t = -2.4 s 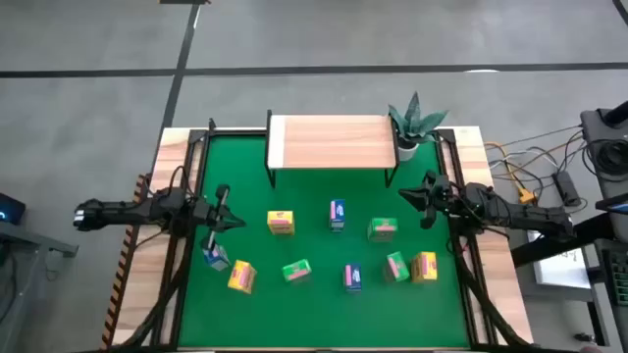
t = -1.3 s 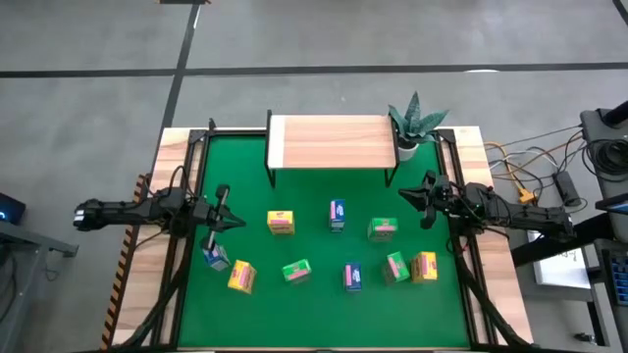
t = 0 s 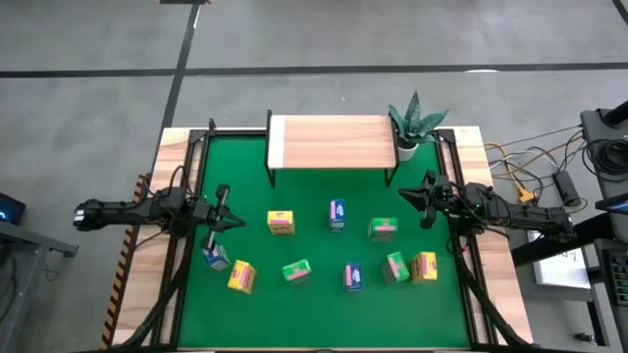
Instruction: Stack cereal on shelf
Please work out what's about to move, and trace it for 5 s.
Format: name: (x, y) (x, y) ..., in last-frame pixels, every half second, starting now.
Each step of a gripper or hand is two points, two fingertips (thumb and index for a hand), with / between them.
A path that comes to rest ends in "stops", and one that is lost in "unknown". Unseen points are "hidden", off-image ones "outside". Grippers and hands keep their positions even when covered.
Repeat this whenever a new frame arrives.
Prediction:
robot's left gripper: (246, 225)/(246, 225) (246, 225)/(246, 225) (246, 225)/(246, 225) (246, 225)/(246, 225) (222, 209)/(222, 209) (209, 197)/(209, 197) (260, 181)/(260, 181) (277, 205)/(278, 207) (281, 208)/(282, 223) stops
robot's right gripper: (396, 193)/(396, 193) (396, 193)/(396, 193) (396, 193)/(396, 193) (396, 193)/(396, 193) (398, 187)/(398, 186) (404, 176)/(404, 176) (408, 169)/(408, 168) (416, 158)/(416, 158) stops

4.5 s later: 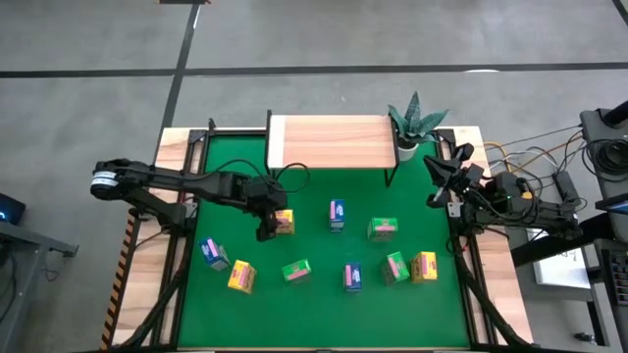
yellow cereal box: (281, 223) (281, 222) (285, 218) (299, 180) (300, 153) (296, 131) (293, 113) stops
robot's left gripper: (281, 207)/(281, 223) (281, 209)/(281, 221) (281, 209)/(282, 219) (295, 173)/(293, 185) (293, 108)/(295, 119) (295, 100)/(296, 109) (293, 100)/(294, 110) (293, 103)/(294, 114) (293, 95)/(295, 110) (301, 115)/(304, 128) (316, 193)/(313, 210)

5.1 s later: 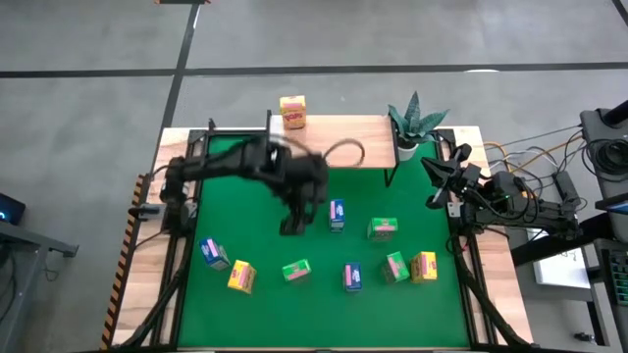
green cereal box: (296, 272) hidden hidden hidden hidden hidden hidden hidden (316, 234) (324, 175) (330, 133)
robot's left gripper: (315, 204)/(312, 222) (308, 241)/(308, 260) (301, 257)/(303, 276) (293, 256)/(297, 279) (294, 259)/(298, 278) (295, 262)/(298, 277) (296, 264)/(298, 276) (300, 259)/(299, 272) (314, 224)/(311, 237) (321, 162)/(319, 175) (328, 123)/(327, 136)

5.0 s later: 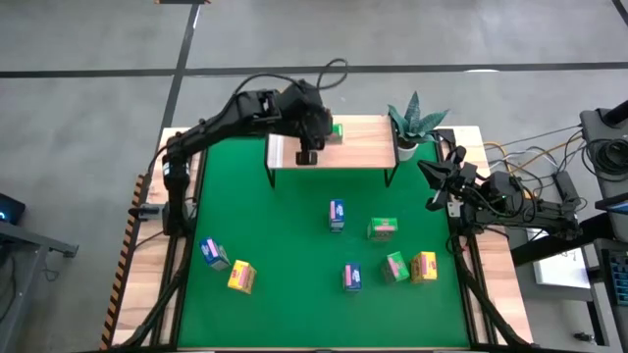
green cereal box: (330, 133) (331, 121) (336, 119) (339, 120) (328, 117) (327, 118) (326, 116) (329, 114) stops
human hand: outside outside (294, 351)/(306, 344) (291, 351)/(306, 336) (293, 351)/(301, 328) (286, 351)/(299, 340) (286, 351)/(295, 333) (289, 351)/(300, 334) (291, 351)/(304, 334) (291, 351)/(303, 336) outside
robot's left gripper: (328, 123)/(327, 136) (328, 105)/(328, 118) (335, 105)/(336, 117) (338, 107)/(339, 118) (335, 101)/(336, 114) (333, 104)/(334, 118) (328, 104)/(328, 105) (330, 103)/(330, 104) stops

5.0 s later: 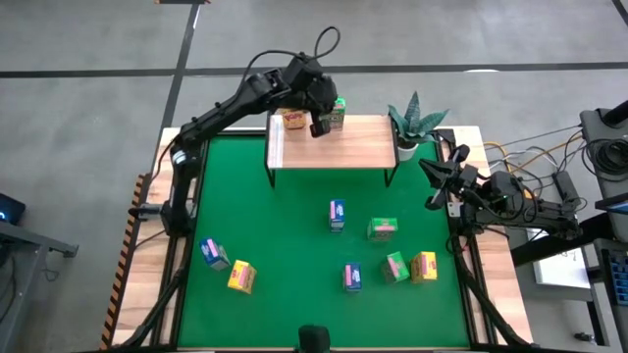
robot's left gripper: (335, 105)/(335, 106) (342, 171)/(342, 171) (330, 189)/(330, 189) (300, 197)/(300, 197) (287, 195)/(287, 195) stops
robot's right gripper: (411, 162)/(411, 162) (401, 181)/(401, 180) (398, 186)/(398, 186) (386, 191)/(386, 190) (373, 217)/(373, 216) (381, 223)/(381, 222) (382, 232)/(386, 221) (386, 234)/(390, 217) (383, 232)/(385, 221) (382, 232)/(384, 223) (380, 222)/(382, 215)

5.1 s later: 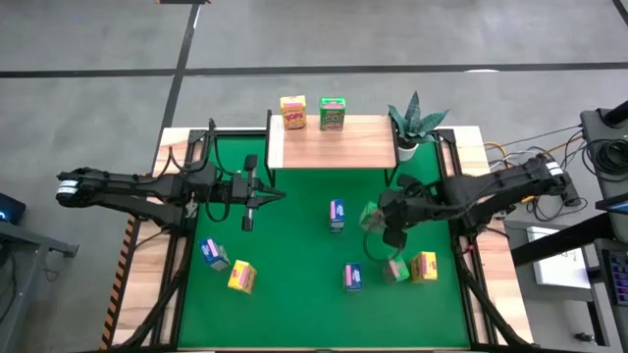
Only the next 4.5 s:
green cereal box: (375, 218) (349, 167) (339, 144) (337, 140) (336, 137) stops
robot's left gripper: (286, 195)/(286, 195) (275, 192)/(275, 192) stops
robot's right gripper: (378, 215)/(380, 207) (357, 162)/(359, 154) (341, 143)/(341, 136) (336, 140)/(337, 128) (341, 133)/(344, 119) (357, 134)/(357, 133) (346, 129)/(346, 128) (340, 117)/(340, 117) (321, 124)/(321, 124) (325, 126)/(325, 125)

